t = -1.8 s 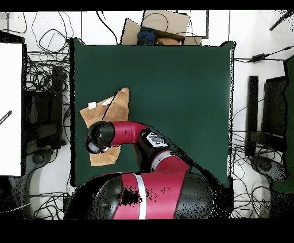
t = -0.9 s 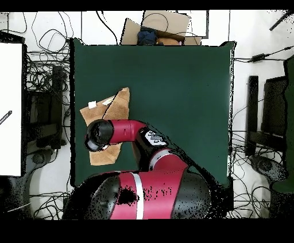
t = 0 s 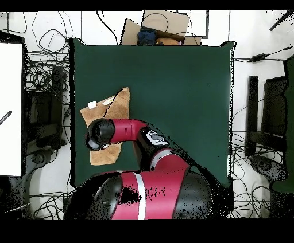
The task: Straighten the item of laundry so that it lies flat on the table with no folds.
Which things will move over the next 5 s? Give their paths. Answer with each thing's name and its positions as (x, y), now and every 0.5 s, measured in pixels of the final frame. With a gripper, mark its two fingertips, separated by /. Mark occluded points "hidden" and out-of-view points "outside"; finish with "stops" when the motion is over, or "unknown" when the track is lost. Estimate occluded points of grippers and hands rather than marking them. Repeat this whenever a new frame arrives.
gripper: (98, 142)/(99, 142) (98, 141)/(99, 141) (102, 139)/(102, 139) (99, 137)/(106, 142) (99, 137)/(106, 142) (99, 136)/(106, 141) (99, 136)/(106, 141) (99, 136)/(106, 141) (99, 133)/(106, 138) (100, 129)/(107, 134) (103, 129)/(103, 129)

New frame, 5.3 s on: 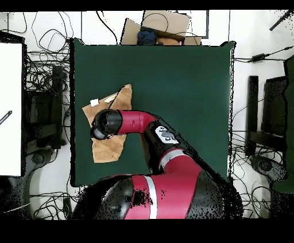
gripper: (103, 130)/(103, 130) (104, 130)/(104, 130) (109, 128)/(109, 128) (121, 126)/(121, 126) (124, 128)/(124, 128) (121, 131)/(121, 131) (116, 135)/(116, 135) (111, 142)/(111, 142) (111, 142)/(111, 142) (113, 139)/(113, 139) (113, 137)/(113, 137)

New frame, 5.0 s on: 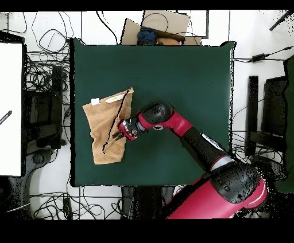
tan towel: (108, 126) (109, 125) (110, 124) (112, 122) (113, 122) (113, 122) (113, 121) (114, 121) (115, 122) (116, 125) (117, 126)
gripper: (113, 137)/(113, 137) (115, 132)/(115, 132) (116, 129)/(116, 129) (119, 127)/(119, 127) (121, 125)/(121, 125) (124, 124)/(124, 124) (127, 122)/(127, 122) (128, 122)/(128, 122) (132, 127)/(132, 127) (139, 135)/(139, 135) (141, 136)/(141, 136)

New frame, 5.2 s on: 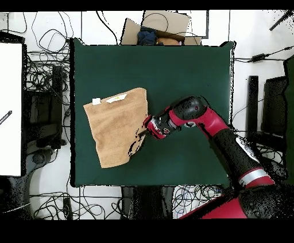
tan towel: (117, 127) (117, 126) (118, 126) (118, 127) (119, 127) (120, 127) (120, 127) (121, 127) (125, 126) (130, 125) (133, 125)
gripper: (140, 136)/(140, 136) (138, 134)/(138, 134) (139, 136)/(139, 136) (139, 136)/(139, 136) (143, 134)/(143, 134) (147, 135)/(147, 135) (150, 134)/(150, 134) (152, 134)/(152, 134) (156, 132)/(156, 132) (163, 129)/(163, 129) (165, 129)/(165, 129)

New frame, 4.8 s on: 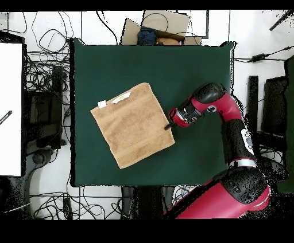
gripper: (165, 129)/(165, 129) (163, 128)/(166, 129) (163, 125)/(169, 128) (168, 124)/(174, 126) (177, 122)/(183, 123) (195, 119)/(202, 119) (210, 116)/(218, 116) (208, 113)/(215, 112) (196, 110)/(201, 110) (195, 110)/(199, 109) (194, 112)/(199, 112)

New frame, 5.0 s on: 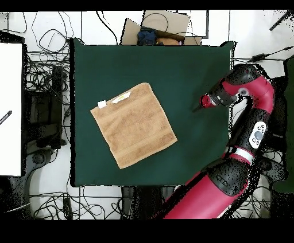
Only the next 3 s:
gripper: (193, 111)/(198, 111) (195, 113)/(200, 113) (187, 111)/(191, 110) (183, 108)/(188, 106) (180, 88)/(187, 85) (162, 73)/(170, 69) (132, 79)/(141, 77)

